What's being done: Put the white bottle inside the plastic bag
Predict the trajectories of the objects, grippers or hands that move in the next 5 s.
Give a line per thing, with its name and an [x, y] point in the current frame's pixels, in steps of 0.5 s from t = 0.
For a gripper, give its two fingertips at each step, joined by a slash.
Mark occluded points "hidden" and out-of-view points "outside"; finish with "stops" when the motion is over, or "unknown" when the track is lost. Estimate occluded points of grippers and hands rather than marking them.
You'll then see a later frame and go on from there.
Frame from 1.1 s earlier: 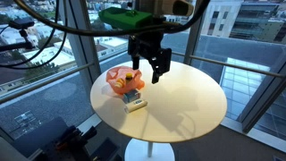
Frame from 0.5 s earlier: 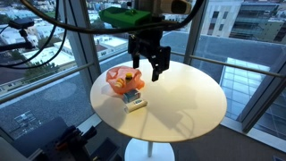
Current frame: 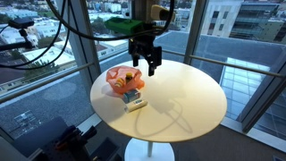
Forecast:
white bottle: [136, 106] [136, 106] [136, 106] [136, 106] [136, 106] [136, 106] [136, 106] [136, 106] [137, 106] [137, 100] [133, 91]
gripper: [150, 76]/[136, 67] [150, 84]/[139, 76] [151, 93]/[140, 85] [149, 95]/[138, 88] [146, 101]/[136, 93] [147, 106]/[137, 98] [147, 108]/[136, 100] [145, 108]/[136, 101] [143, 107]/[138, 103] [145, 101]/[139, 97] [142, 90]/[136, 87]

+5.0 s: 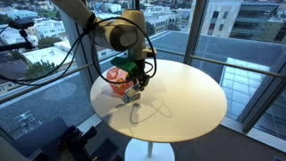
white bottle: [133, 91] [127, 81] [123, 75] [121, 73] [119, 71] [119, 72] [119, 74] [119, 77] [120, 80] stops
gripper: [142, 90]/[136, 87] [136, 80]/[130, 78] [131, 74]/[124, 72] [128, 71]/[121, 70] [126, 70]/[120, 68] [126, 72]/[119, 70] [124, 74]/[117, 73] [124, 78]/[118, 77] [127, 76]/[117, 75] [129, 73]/[117, 71] [135, 70]/[122, 68]

